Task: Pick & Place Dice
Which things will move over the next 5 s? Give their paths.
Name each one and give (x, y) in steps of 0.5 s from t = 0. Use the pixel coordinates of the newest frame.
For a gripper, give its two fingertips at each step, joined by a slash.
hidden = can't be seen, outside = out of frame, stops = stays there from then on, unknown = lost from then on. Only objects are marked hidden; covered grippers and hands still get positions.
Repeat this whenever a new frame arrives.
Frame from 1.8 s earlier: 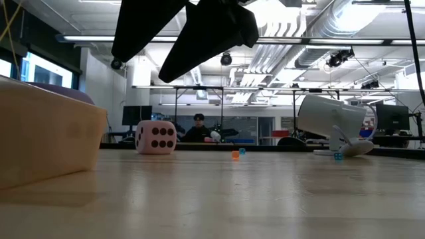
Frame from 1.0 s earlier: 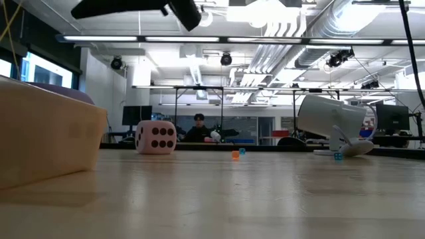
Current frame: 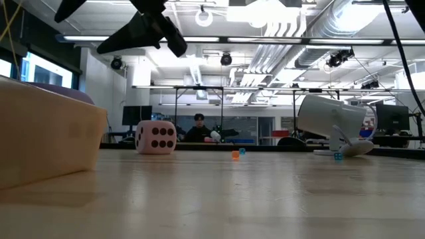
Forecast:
robot's left gripper: outside outside outside outside (187, 43)/(188, 56) (172, 68)/(166, 65) (161, 103)/(160, 102) (155, 107)/(168, 100) (153, 109)/(165, 104) (152, 116)/(163, 113) (152, 117)/(163, 115)
robot's right gripper: (60, 19)/(97, 49) (58, 12)/(94, 43) outside outside outside outside outside outside outside outside outside

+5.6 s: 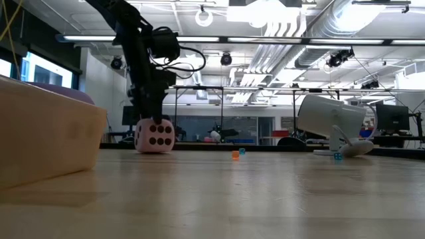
robot's left gripper: (151, 115)/(161, 117) (150, 113)/(159, 117) (146, 117)/(158, 118) (145, 123)/(157, 126) (139, 136)/(149, 137) (140, 136)/(150, 136) (140, 136)/(149, 137) (142, 139)/(147, 140) (143, 131)/(147, 131) (144, 107)/(145, 107) (144, 111)/(145, 111)

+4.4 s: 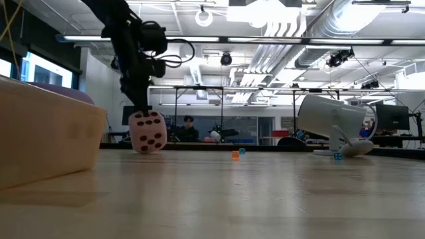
robot's left gripper: (146, 107)/(147, 106) (145, 110)/(145, 110) (144, 110)/(144, 110) (145, 95)/(145, 95) (147, 92)/(147, 91) (151, 91)/(146, 87) (155, 106)/(139, 99) (155, 115)/(136, 110) (154, 115)/(136, 113) (155, 114)/(135, 114) (159, 114)/(142, 114)

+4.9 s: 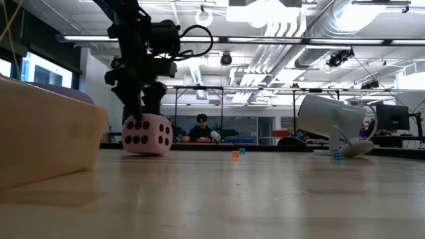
large pink die: (147, 134) (150, 134) (152, 135) (155, 135) (157, 135) (159, 134) (158, 136) (150, 137) (129, 95) (69, 35) (5, 8)
robot's left gripper: (159, 114)/(142, 114) (160, 113)/(144, 115) (160, 121)/(148, 123) (157, 126)/(148, 121) (153, 138)/(141, 135) (153, 143)/(140, 136) (149, 154)/(132, 148) (151, 143)/(134, 139) (147, 106)/(126, 102) (92, 29)/outside outside

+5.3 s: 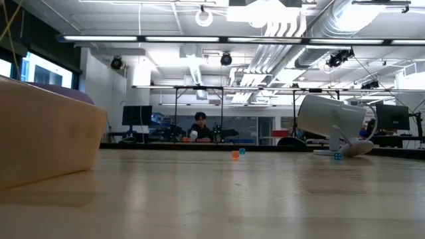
large purple die: (56, 117) (62, 118) (73, 118) (74, 118) (74, 118) (74, 118) (74, 118) (74, 118) (66, 118) stops

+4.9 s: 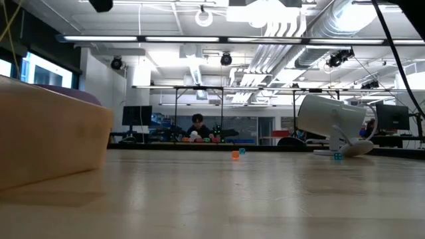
large pink die: hidden hidden (7, 36) (8, 38) (5, 41) (4, 41) (5, 42) (4, 43) (5, 43) (6, 49) (9, 62)
large purple die: (65, 118) (61, 117) (58, 117) (56, 117) (48, 116) (48, 116) (52, 117) stops
robot's left gripper: outside (38, 14)/outside (36, 22)/outside (46, 15)/outside outside outside outside outside outside outside outside

